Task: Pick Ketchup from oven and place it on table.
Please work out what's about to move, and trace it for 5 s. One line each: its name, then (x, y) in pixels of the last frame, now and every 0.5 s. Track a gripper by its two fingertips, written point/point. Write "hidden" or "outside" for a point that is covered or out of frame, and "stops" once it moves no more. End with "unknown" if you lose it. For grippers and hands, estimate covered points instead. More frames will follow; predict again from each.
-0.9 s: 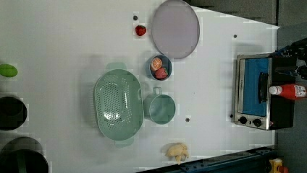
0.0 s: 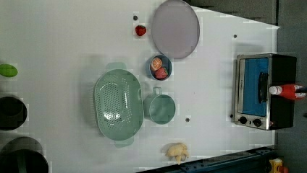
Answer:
red plush ketchup bottle: (290, 91) (290, 91) (290, 91) (290, 91) (291, 91) (291, 90) (286, 76) (253, 66) (219, 80) (218, 82) (201, 90)
black robot gripper: (303, 75)/(295, 91) outside outside outside outside (295, 83)/(295, 97) (290, 68)/(292, 84) (255, 58)/(261, 73) (219, 72)/(227, 85) (220, 76)/(225, 88) (201, 78)/(210, 94)

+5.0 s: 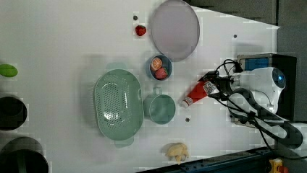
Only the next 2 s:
black robot gripper: (198, 80)/(208, 96) (228, 57)/(237, 76) (256, 49)/(265, 72) (277, 54)/(286, 78) (287, 60)/(299, 83)

